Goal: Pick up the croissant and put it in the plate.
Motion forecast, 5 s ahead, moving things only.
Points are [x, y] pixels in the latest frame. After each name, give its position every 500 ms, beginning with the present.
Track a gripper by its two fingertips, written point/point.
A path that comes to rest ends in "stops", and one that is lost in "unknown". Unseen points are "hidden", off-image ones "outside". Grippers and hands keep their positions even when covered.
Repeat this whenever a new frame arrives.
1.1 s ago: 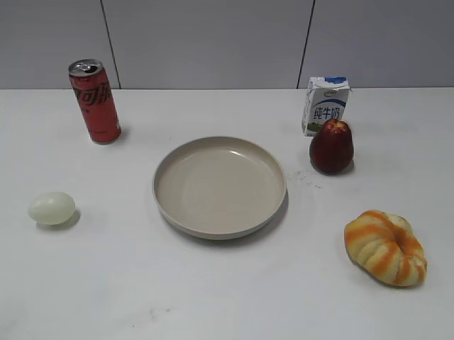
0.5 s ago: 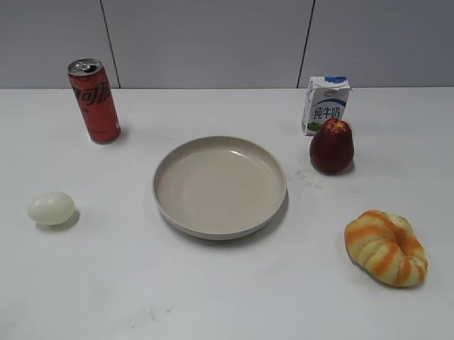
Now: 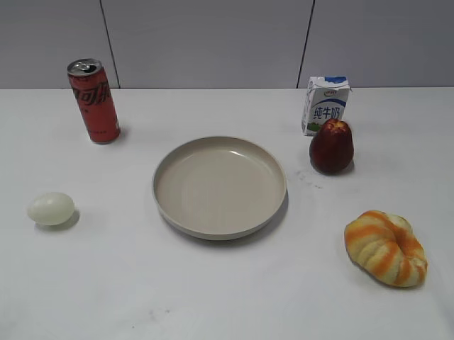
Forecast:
orange-striped croissant: [386, 248] [386, 248] [386, 248] [383, 237] [351, 177] [246, 126] [232, 160] [228, 171] [231, 173] [235, 175] [238, 176]
robot's right gripper: outside [381, 223]/[420, 218] [357, 253]/[394, 248] [366, 254]/[381, 251] [340, 182]/[351, 177] [226, 147]/[235, 139] [215, 187]/[226, 174] [209, 193]/[231, 167] [171, 154]/[196, 136] [270, 67]/[301, 56] [414, 47]/[451, 45]

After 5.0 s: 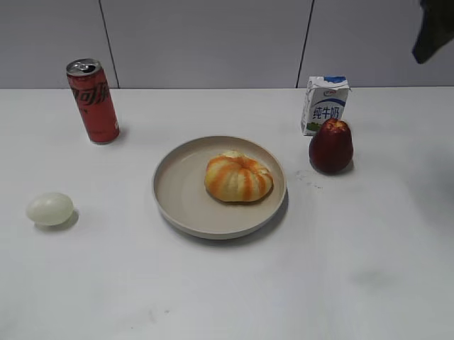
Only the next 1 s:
robot's right gripper: [414, 47]/[451, 45] outside outside

